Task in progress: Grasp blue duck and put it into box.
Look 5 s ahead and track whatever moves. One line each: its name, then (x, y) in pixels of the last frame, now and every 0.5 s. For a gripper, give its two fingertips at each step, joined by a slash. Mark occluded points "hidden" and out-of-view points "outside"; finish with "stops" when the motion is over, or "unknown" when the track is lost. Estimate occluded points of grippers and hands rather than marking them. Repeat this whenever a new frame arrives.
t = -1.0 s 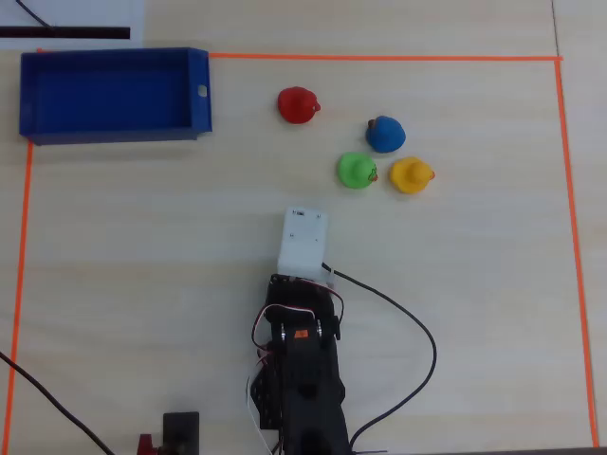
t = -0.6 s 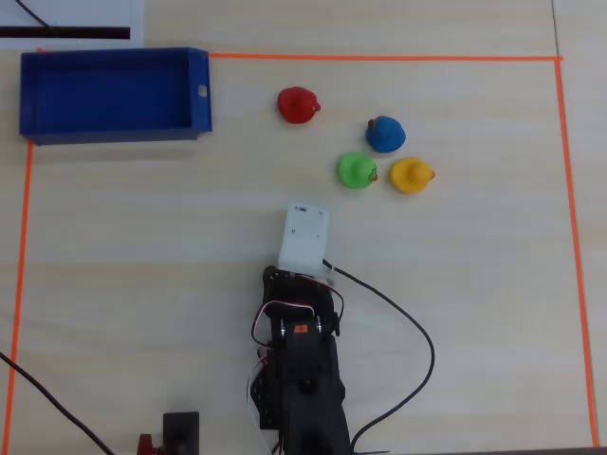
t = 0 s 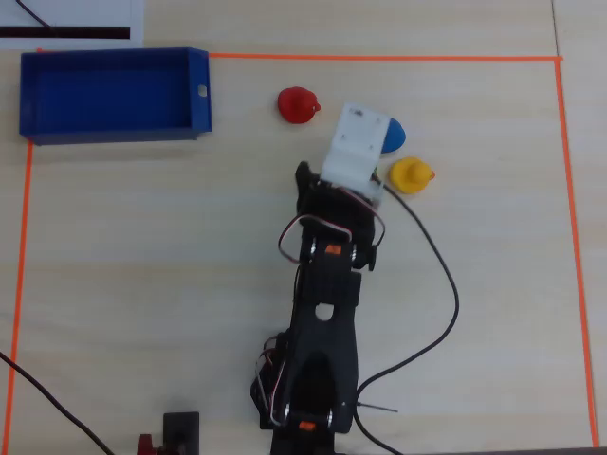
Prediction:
blue rubber duck: (385, 135) (385, 135) hidden hidden hidden hidden hidden hidden (101, 119) stops
gripper: (340, 176)/(312, 164) (405, 136)/(373, 116) (406, 133)/(374, 112) (401, 133)/(371, 111) (388, 136)/(381, 131) (368, 89)/(364, 83) (171, 77)/(164, 73) (156, 87)/(148, 82) (165, 112)/(139, 99) (269, 214)/(269, 214) (293, 281)/(293, 281)

